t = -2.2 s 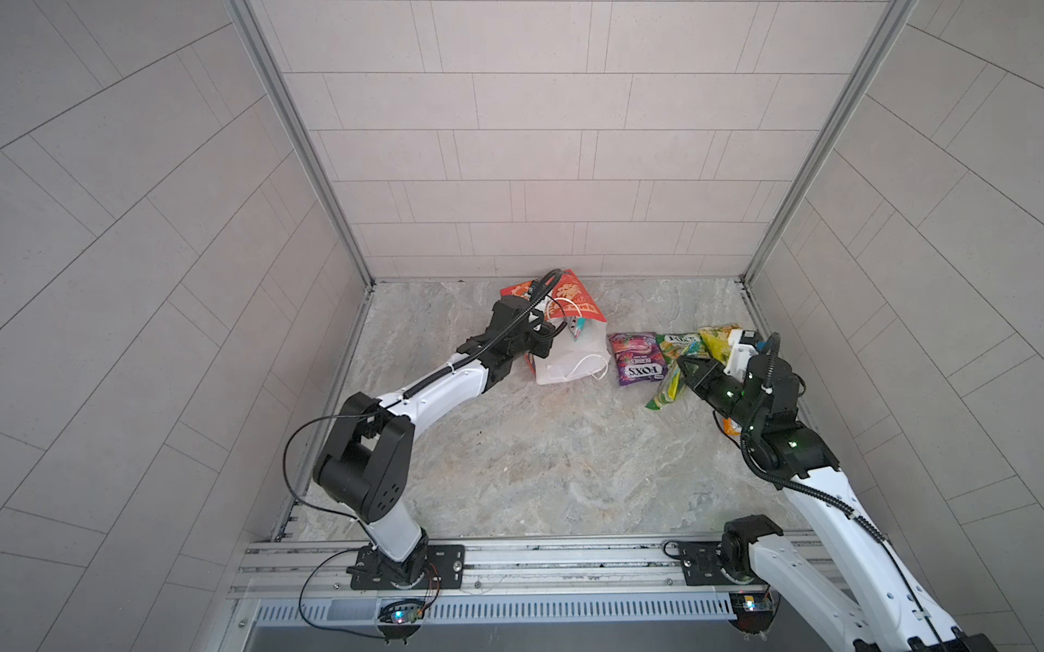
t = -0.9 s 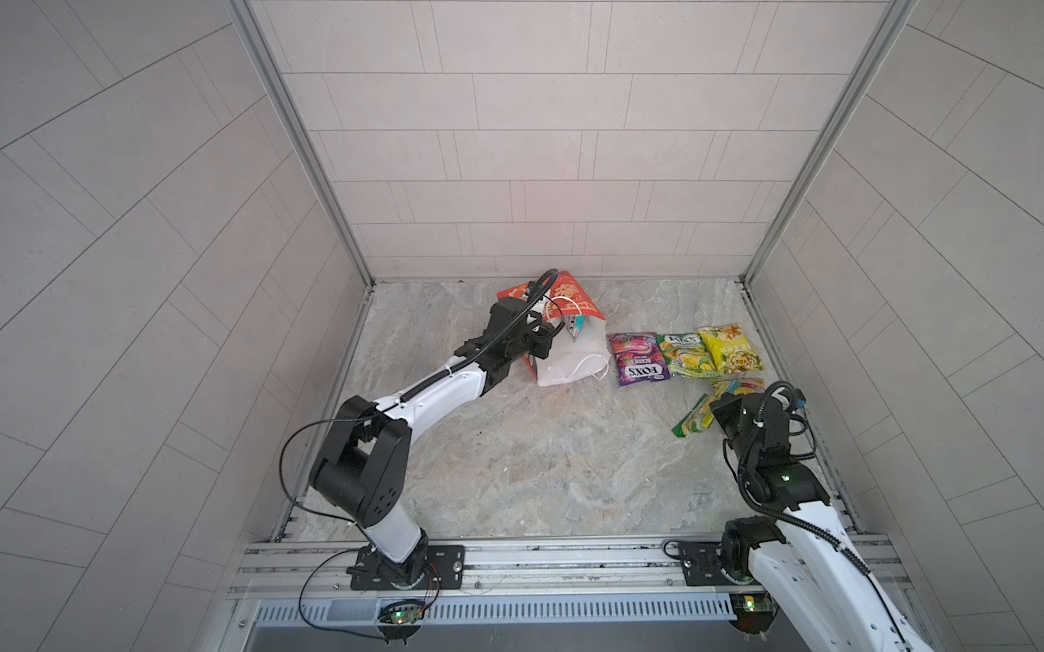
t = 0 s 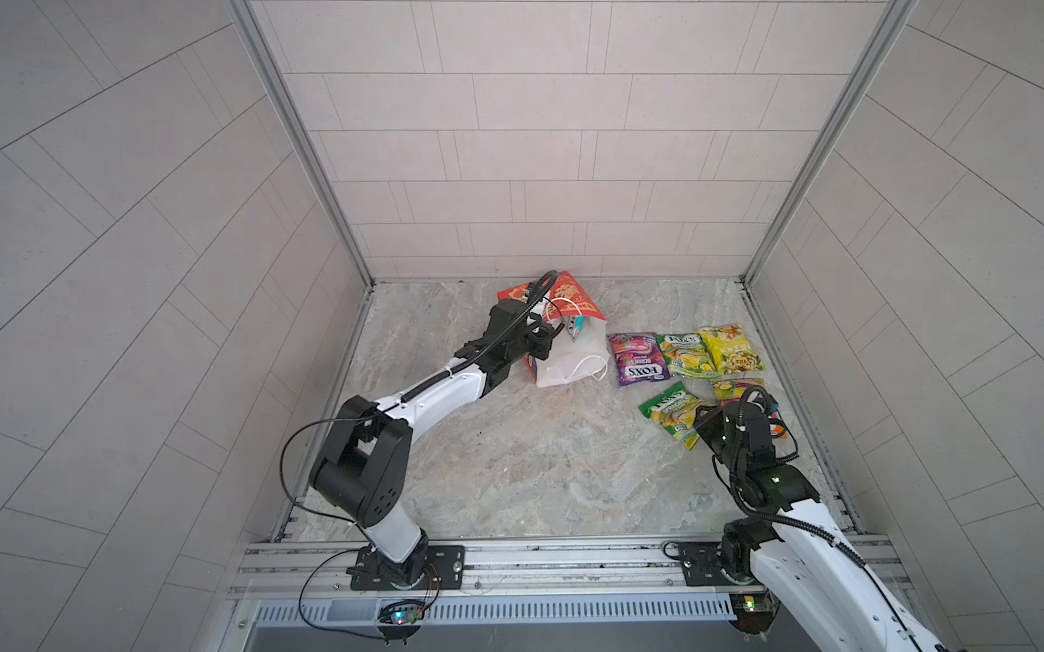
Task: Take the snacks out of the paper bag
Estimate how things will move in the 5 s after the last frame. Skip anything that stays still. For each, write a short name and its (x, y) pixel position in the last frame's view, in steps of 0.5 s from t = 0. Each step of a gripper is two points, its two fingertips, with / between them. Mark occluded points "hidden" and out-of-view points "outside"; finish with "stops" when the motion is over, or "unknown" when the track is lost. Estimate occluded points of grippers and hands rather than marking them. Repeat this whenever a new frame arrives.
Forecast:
green and yellow candy packet: (675, 414) (680, 427) (685, 429) (689, 427) (696, 424) (700, 424) stops
right gripper: (695, 419)/(698, 425) (664, 391)/(674, 399) (639, 424)/(652, 430) (644, 420)/(657, 426) (651, 416)/(665, 422) (657, 420)/(670, 427) (651, 409)/(662, 416) (580, 359)/(592, 362) (565, 357)/(580, 354) (569, 348)/(585, 345) (573, 339)/(590, 336)

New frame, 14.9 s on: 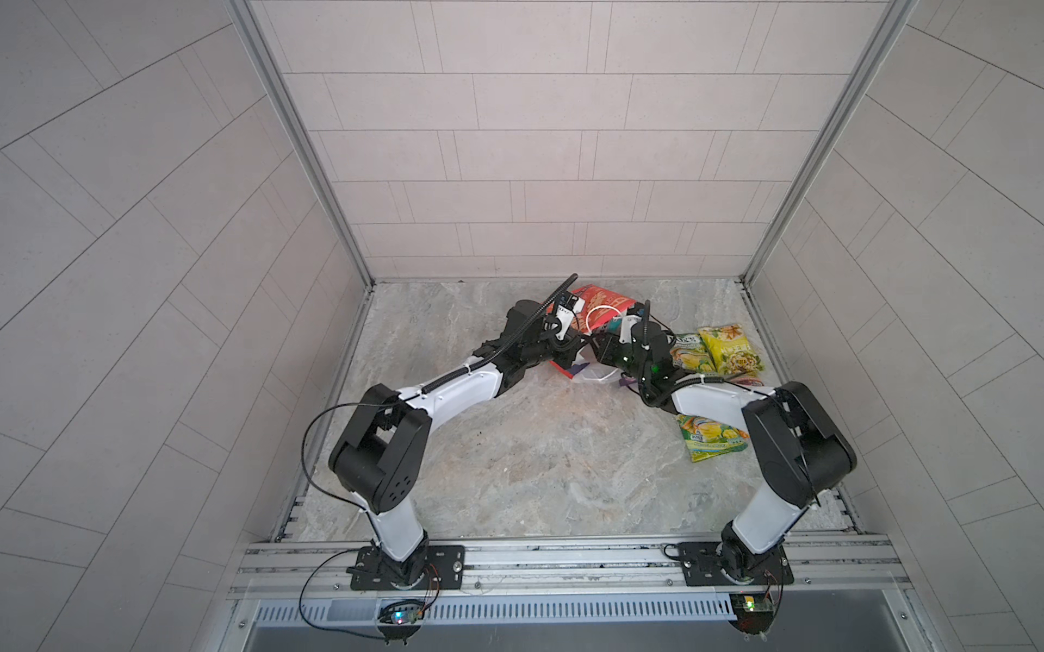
red paper bag: (592, 333) (588, 337) (586, 337) (589, 335) (587, 333) (580, 330) (574, 328) (566, 328) (572, 329) stops
right gripper: (589, 339)/(595, 334) (597, 333)/(607, 331) (588, 342)/(600, 337) (579, 353)/(595, 343) (584, 348)/(598, 337) (575, 344)/(589, 333) (567, 342)/(582, 331) (566, 338)/(574, 332) (571, 339)/(576, 334) (580, 340)/(584, 335) (602, 334)/(605, 332)

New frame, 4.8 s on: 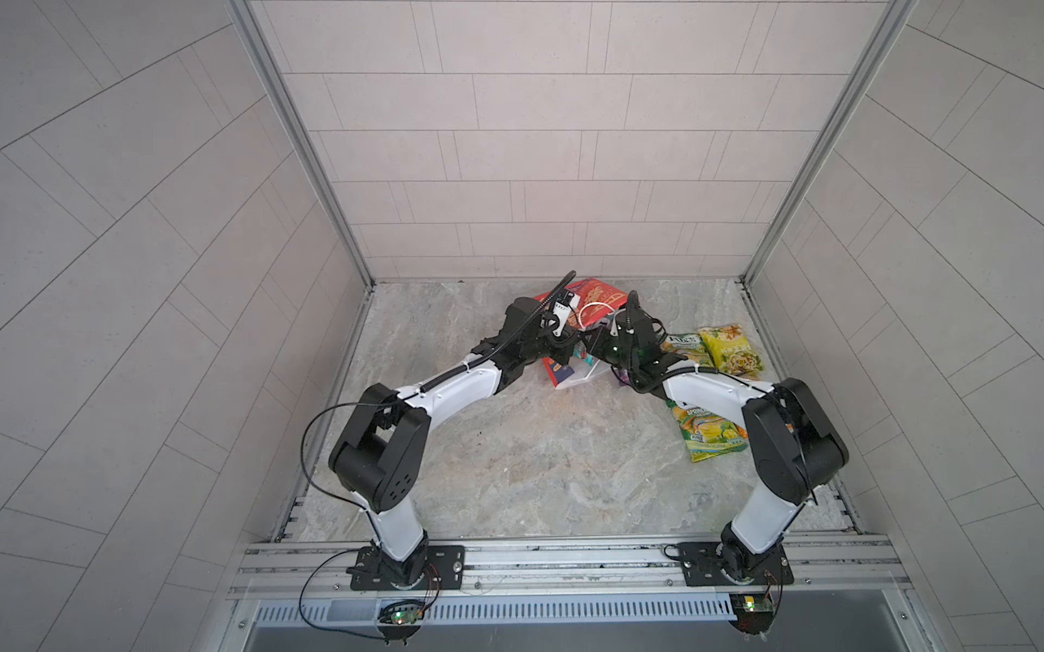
red paper bag: (582, 331) (576, 328) (573, 328) (567, 330) (552, 327) (544, 318) stops
teal candy packet: (589, 346) (623, 327) (663, 324) (691, 360) (679, 398) (679, 418) (669, 416) (661, 416) (651, 416) stops
left gripper: (584, 333)/(584, 337) (571, 320)/(571, 325) (559, 311)/(558, 316) (545, 311)/(544, 316) (528, 296)/(524, 304) (513, 255)/(502, 271) (486, 268)/(483, 299) (492, 329)/(488, 350) (493, 349)/(485, 359) (457, 351)/(469, 353) (394, 361)/(448, 352)
right gripper: (586, 341)/(589, 336) (620, 327)/(623, 327) (658, 329)/(662, 332) (685, 364)/(688, 367) (674, 397)/(677, 399) (674, 416)/(679, 415) (660, 413)/(665, 411) (650, 417)/(656, 413) (635, 422)/(643, 416) (664, 390)/(696, 383) (684, 379)/(741, 378)

